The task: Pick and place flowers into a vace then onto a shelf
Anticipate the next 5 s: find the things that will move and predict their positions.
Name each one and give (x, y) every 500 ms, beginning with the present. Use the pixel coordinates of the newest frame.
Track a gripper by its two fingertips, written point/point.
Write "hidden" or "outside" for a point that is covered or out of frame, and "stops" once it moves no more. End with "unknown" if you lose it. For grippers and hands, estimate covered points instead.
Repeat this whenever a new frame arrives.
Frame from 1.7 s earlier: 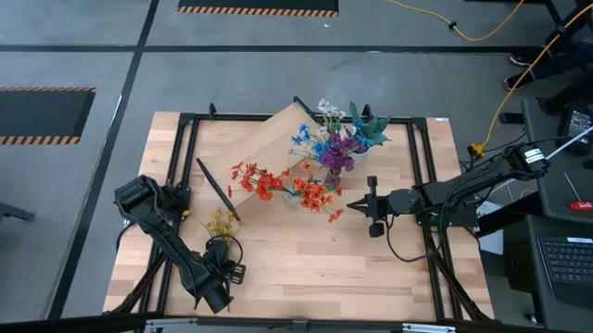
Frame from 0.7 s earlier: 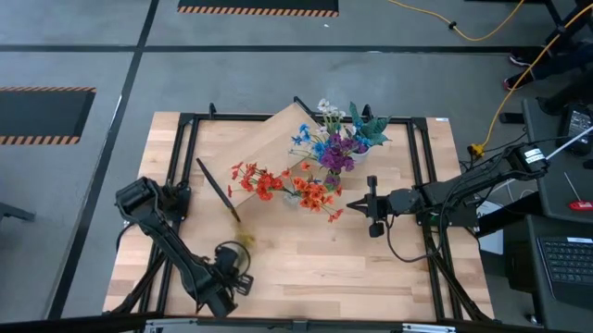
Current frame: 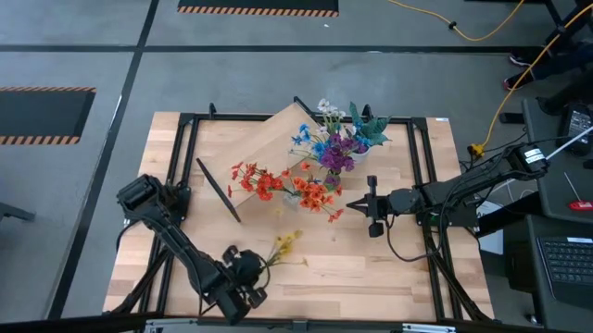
yellow flower bunch: (282, 249) (299, 262) (303, 265) (294, 243) (294, 217) (289, 206) (288, 196) (298, 194) (300, 188) stops
robot's left gripper: (261, 270)/(261, 271) (275, 271)/(275, 272) (294, 271)/(294, 271) (293, 236)/(294, 237) (302, 210)/(302, 211) (293, 204)/(294, 204) (296, 195)/(296, 195) (303, 195)/(303, 195) (302, 188)/(302, 188) stops

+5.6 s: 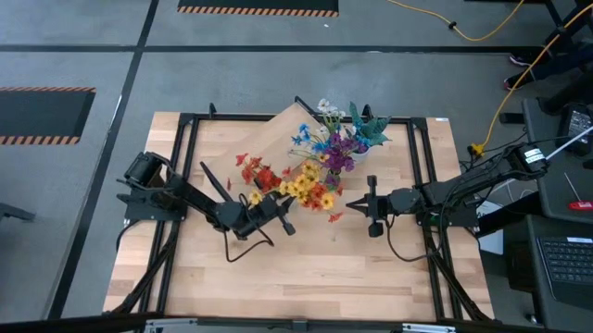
yellow flower bunch: (300, 188) (310, 178) (313, 179) (312, 180) (313, 179) (315, 181) (315, 183) (317, 183) (317, 182) (315, 181) (313, 186)

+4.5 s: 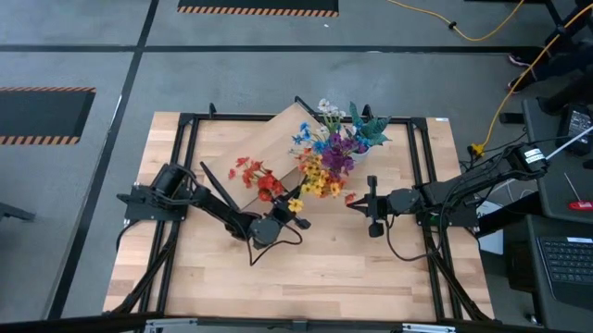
robot's left gripper: (301, 187)/(301, 188) (296, 188)/(299, 191) (293, 191)/(300, 197) (291, 191)/(299, 197) (290, 207)/(298, 214) (284, 232)/(289, 237) (295, 251)/(295, 251) (298, 259)/(298, 259) (286, 267)/(286, 267) (274, 270)/(274, 270) (280, 270)/(280, 270)
robot's right gripper: (347, 206)/(347, 206) (347, 206)/(347, 206) (347, 206)/(347, 206) (347, 206)/(347, 206) (347, 206)/(347, 206) (347, 206)/(347, 206) (347, 206)/(347, 206) (345, 205)/(345, 205) (346, 203)/(346, 203) (348, 189)/(348, 188) (345, 190)/(347, 182)

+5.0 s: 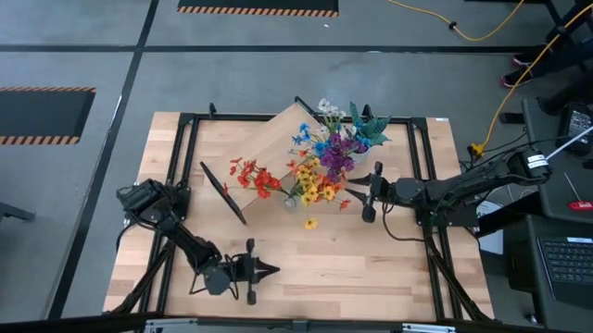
green vase with purple, blue and white flowers: (331, 149) (331, 149) (331, 149) (331, 149) (330, 147) (331, 140) (337, 128) (337, 116) (329, 102) (320, 91) (300, 86)
robot's right gripper: (345, 190)/(347, 182) (341, 187)/(345, 174) (333, 183)/(339, 169) (328, 177)/(335, 164) (329, 171)/(332, 166) (331, 165)/(334, 159) (339, 153)/(343, 147) (332, 138)/(335, 132) (332, 128)/(336, 122) (312, 112)/(316, 105) (301, 114)/(304, 108)

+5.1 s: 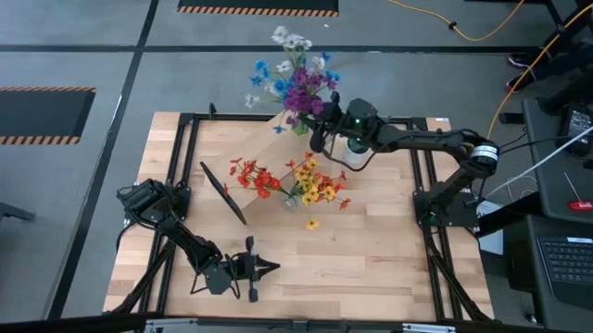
robot's right gripper: (299, 115)/(302, 109) (300, 111)/(303, 105) (300, 112)/(303, 106) (301, 112)/(304, 107) (301, 113)/(304, 107) (301, 114)/(305, 108) (301, 115)/(305, 109) (300, 119)/(306, 108) (302, 116)/(309, 103) (307, 118)/(314, 105) (328, 123)/(336, 110)

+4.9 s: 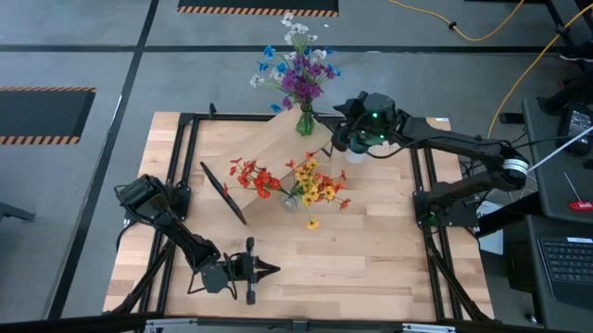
robot's left gripper: (280, 270)/(280, 270) (261, 269)/(261, 269) (250, 265)/(250, 265) (245, 268)/(245, 268) stops
robot's right gripper: (325, 120)/(333, 107) (344, 150)/(347, 143) (338, 194)/(338, 193) (320, 214)/(320, 213) (302, 213)/(302, 212) (293, 211)/(299, 199) (288, 208)/(297, 192) (289, 205)/(297, 189) (287, 205)/(295, 189) (282, 202)/(291, 187) (283, 200)/(291, 186)

